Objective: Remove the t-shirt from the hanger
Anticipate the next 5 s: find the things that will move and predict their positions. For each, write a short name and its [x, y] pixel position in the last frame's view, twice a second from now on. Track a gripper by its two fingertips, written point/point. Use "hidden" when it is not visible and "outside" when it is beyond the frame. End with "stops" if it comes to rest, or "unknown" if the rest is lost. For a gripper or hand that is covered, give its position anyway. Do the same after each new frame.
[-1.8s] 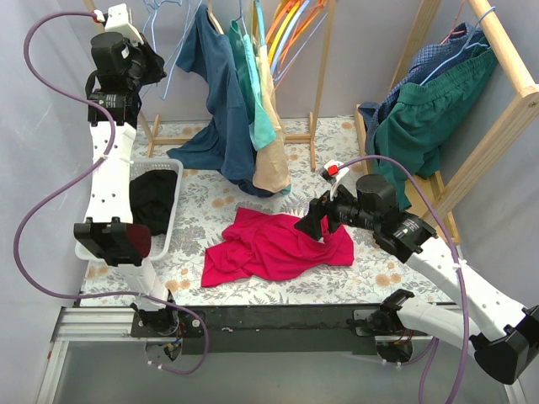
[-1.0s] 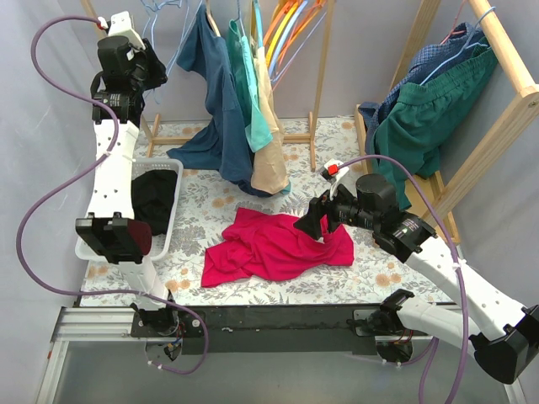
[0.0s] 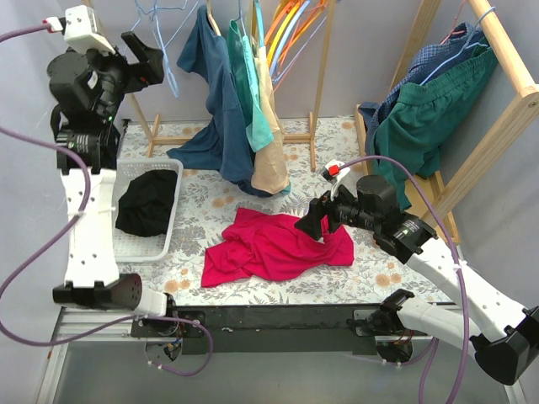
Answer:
red t-shirt: [275, 247] [275, 247] [275, 247] [275, 247] [275, 246] [267, 245] [211, 202] [150, 172] [116, 195] [144, 223] [135, 228]
robot's left gripper: [126, 58]/[161, 51] [173, 146]/[199, 148] [246, 220]/[270, 224] [252, 232]/[283, 236] [251, 244]/[280, 249] [255, 246]/[259, 246] [193, 176]/[197, 175] [119, 147]/[124, 144] [96, 183]/[100, 179] [121, 219]/[124, 216] [121, 234]/[143, 210]
robot's right gripper: [294, 223]/[311, 207] [304, 215]/[325, 201] [310, 212]/[333, 200] [320, 214]/[345, 203] [319, 214]/[345, 204] [320, 214]/[345, 204] [317, 214]/[341, 204] [311, 216]/[334, 205] [305, 219]/[326, 207] stops

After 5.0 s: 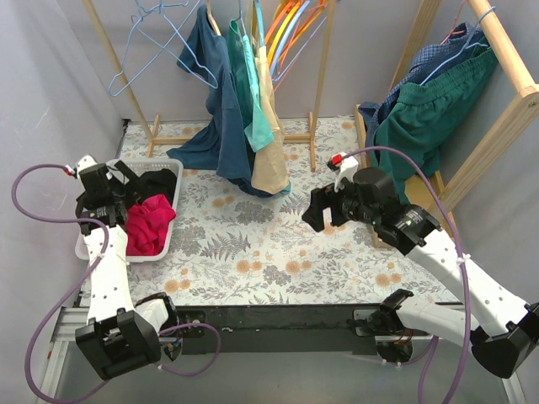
dark blue t-shirt: [218, 114] [218, 114] [218, 114] [218, 114] [218, 114] [215, 114] [215, 114] [214, 117] [206, 142] [197, 175] [198, 200]
beige hanger: [214, 27] [214, 27] [214, 27] [214, 27] [214, 27] [207, 28] [207, 27] [204, 34] [196, 67] [189, 109] [201, 143]
robot's left gripper: [117, 207]/[141, 185] [131, 157]/[160, 144] [181, 59]/[209, 53] [226, 65]/[256, 57] [209, 57]/[241, 48] [209, 71]/[219, 67] [212, 63]/[216, 62] [201, 48]/[205, 47] [186, 96]/[189, 96] [166, 160]/[169, 160] [180, 187]/[183, 188]
robot's right gripper: [303, 216]/[326, 204] [284, 150]/[308, 140] [289, 189]/[311, 181] [296, 203]/[318, 194] [293, 206]/[315, 197] [296, 210]/[317, 201] [295, 211]/[316, 202] [295, 211]/[315, 203] [296, 213]/[317, 203] [297, 212]/[318, 198] [287, 201]/[302, 178]

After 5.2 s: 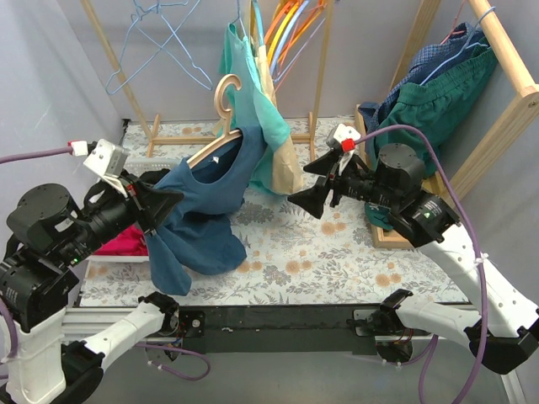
dark blue t-shirt: [202, 206] [219, 204] [242, 233] [254, 248] [257, 252] [259, 253] [262, 252] [267, 250] [267, 248] [271, 246] [277, 247]
beige hanger: [212, 153] [234, 143] [264, 186] [279, 210] [282, 218] [284, 222] [288, 218] [293, 213] [297, 214] [311, 218] [317, 220]
robot's left gripper: [182, 190]/[185, 192] [182, 191]/[184, 194] [231, 213]/[232, 215] [228, 234]/[229, 237] [230, 239]/[231, 241] [231, 241]/[232, 243] [218, 218]/[232, 235] [194, 209]/[216, 215] [202, 198]/[204, 198] [182, 189]/[184, 188] [198, 201]/[200, 201]
robot's right gripper: [288, 195]/[302, 168] [304, 194]/[319, 159] [311, 196]/[327, 162] [298, 212]/[310, 182] [290, 222]/[294, 191] [292, 215]/[293, 208] [294, 211]/[294, 211] [300, 204]/[300, 204] [301, 207]/[301, 207] [313, 215]/[313, 215] [317, 211]/[317, 211]

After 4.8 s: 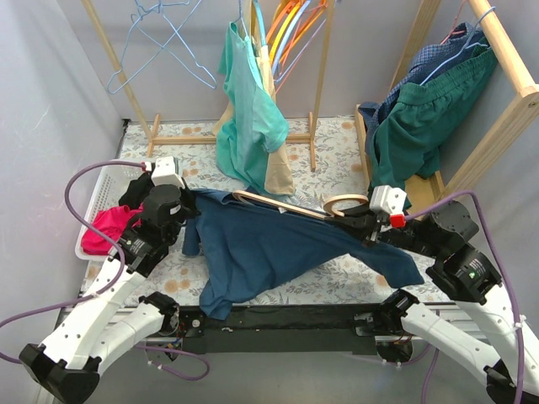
dark blue t-shirt: [275, 245] [280, 250] [284, 254] [283, 255] [281, 256] [279, 254] [274, 250] [265, 245] [263, 235] [262, 239] [262, 243]
beige hanger: [323, 222] [309, 217] [296, 213] [288, 225] [284, 231] [279, 228] [267, 221] [243, 209] [214, 206] [197, 187] [180, 169]
robot's left gripper: [190, 193]/[192, 193] [207, 211]/[211, 210] [190, 203]/[217, 204] [221, 208]/[240, 226] [242, 223]/[252, 239] [249, 236]/[250, 238] [237, 228]/[238, 230] [209, 224]/[211, 227] [185, 225]/[187, 227] [193, 229]/[195, 231] [189, 226]/[192, 228]
robot's right gripper: [325, 213]/[325, 213] [300, 204]/[300, 204] [291, 203]/[291, 203] [284, 220]/[284, 220] [282, 226]/[282, 226] [280, 219]/[280, 219] [281, 211]/[284, 194] [297, 184]/[309, 171] [322, 179]/[336, 171] [282, 201]/[291, 186] [296, 184]/[310, 176]

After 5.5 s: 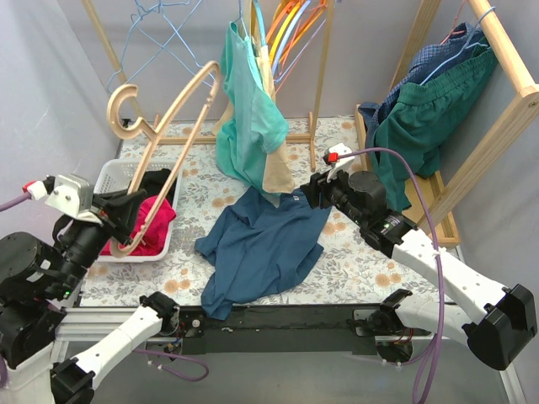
beige hanger: [162, 150] [187, 109] [213, 69] [217, 46] [216, 36] [216, 29] [218, 31] [218, 35] [212, 41] [201, 49] [194, 57]
robot's left gripper: [142, 186]/[146, 187] [172, 95]/[176, 95] [211, 88]/[215, 87] [208, 56]/[211, 55] [208, 43]/[211, 43] [214, 47]/[217, 46] [214, 49]/[217, 49] [216, 57]/[218, 56] [210, 67]/[213, 67] [196, 71]/[199, 70] [195, 85]/[197, 84]
robot's right gripper: [301, 185]/[315, 178] [299, 186]/[312, 179] [301, 188]/[314, 181] [301, 193]/[314, 186] [299, 198]/[311, 191] [298, 204]/[310, 196] [296, 207]/[307, 199] [289, 208]/[298, 198] [268, 201]/[278, 188] [228, 171]/[239, 156] [193, 159]/[206, 145]

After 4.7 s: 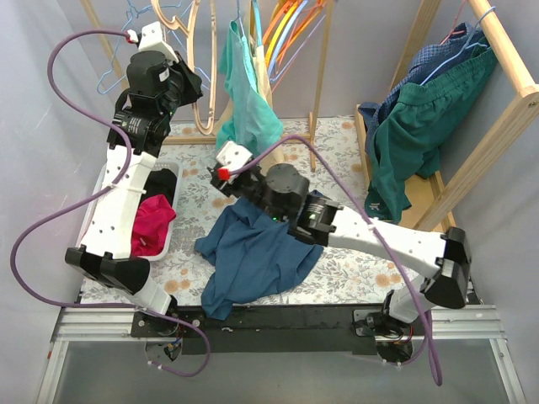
beige hanger: [196, 52] [193, 60] [198, 66] [201, 67] [200, 66] [199, 65] [196, 66] [196, 73] [219, 62] [267, 59] [316, 59]
robot's left gripper: [196, 79]/[198, 78] [195, 89]/[198, 88] [198, 94]/[201, 93] [200, 95]/[203, 94] [199, 95]/[202, 94] [200, 93]/[202, 92] [200, 95]/[202, 94] [195, 100]/[208, 95] [177, 101]/[206, 95] [158, 113]/[191, 110] [166, 131]/[198, 130]
robot's right gripper: [208, 166]/[220, 151] [190, 147]/[203, 135] [201, 124]/[202, 123] [215, 122]/[215, 122] [206, 129]/[227, 112] [195, 155]/[216, 135] [197, 144]/[207, 137] [215, 133]/[215, 133] [234, 130]/[234, 130] [288, 121]/[288, 121] [342, 134]/[342, 134]

